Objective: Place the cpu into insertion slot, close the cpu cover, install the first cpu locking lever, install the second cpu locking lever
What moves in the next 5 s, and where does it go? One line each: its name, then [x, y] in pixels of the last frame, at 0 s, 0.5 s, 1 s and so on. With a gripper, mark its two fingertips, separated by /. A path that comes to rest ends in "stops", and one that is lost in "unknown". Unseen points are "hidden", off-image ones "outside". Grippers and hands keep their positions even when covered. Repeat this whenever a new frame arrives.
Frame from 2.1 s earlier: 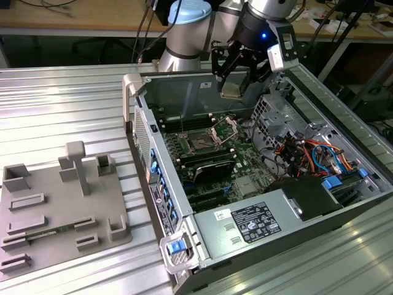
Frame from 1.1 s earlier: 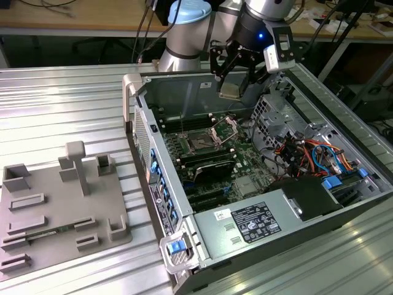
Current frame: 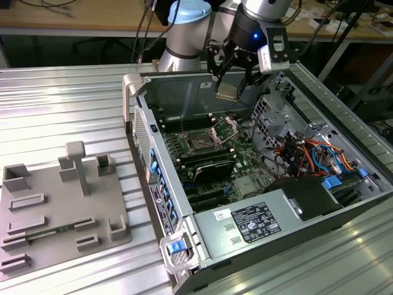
gripper: [238, 92]/[218, 87] [237, 93]/[217, 88] [236, 93]/[216, 88] [236, 94]/[216, 88] [236, 95]/[217, 89] [236, 96]/[217, 89] [236, 97]/[217, 89] [236, 98]/[217, 89] [236, 99]/[218, 90] stops

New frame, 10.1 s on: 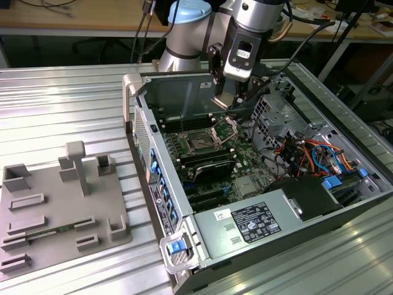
square CPU chip: [224, 100] [223, 102] [223, 104] [222, 106] [221, 108] [220, 110] [218, 111] [217, 113] [216, 115] [215, 117] [214, 118]
gripper: [235, 104]/[220, 92] [234, 106]/[219, 94] [233, 108]/[220, 96] [232, 110]/[220, 97] [231, 112]/[220, 99] [228, 115]/[219, 101] [227, 117]/[218, 103] [225, 119]/[217, 105] [223, 121]/[216, 107] stops

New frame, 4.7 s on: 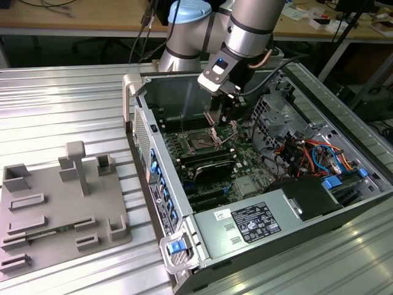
square CPU chip: [214, 117] [214, 119] [213, 120] [213, 121] [213, 121] [212, 122] [212, 123] stops

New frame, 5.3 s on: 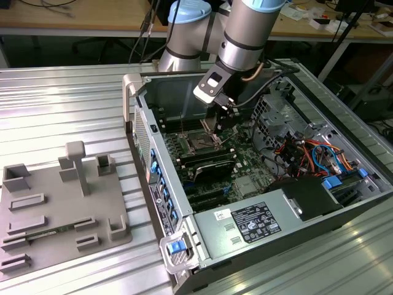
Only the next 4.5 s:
square CPU chip: [210, 125] [208, 128] [205, 130] [203, 132] [201, 134] [200, 136] [199, 138] stops
gripper: [219, 129]/[211, 116] [216, 132]/[208, 118] [214, 134]/[206, 121] [212, 135]/[204, 122] [210, 138]/[203, 124] [209, 140]/[202, 127] [208, 141]/[201, 128] stops

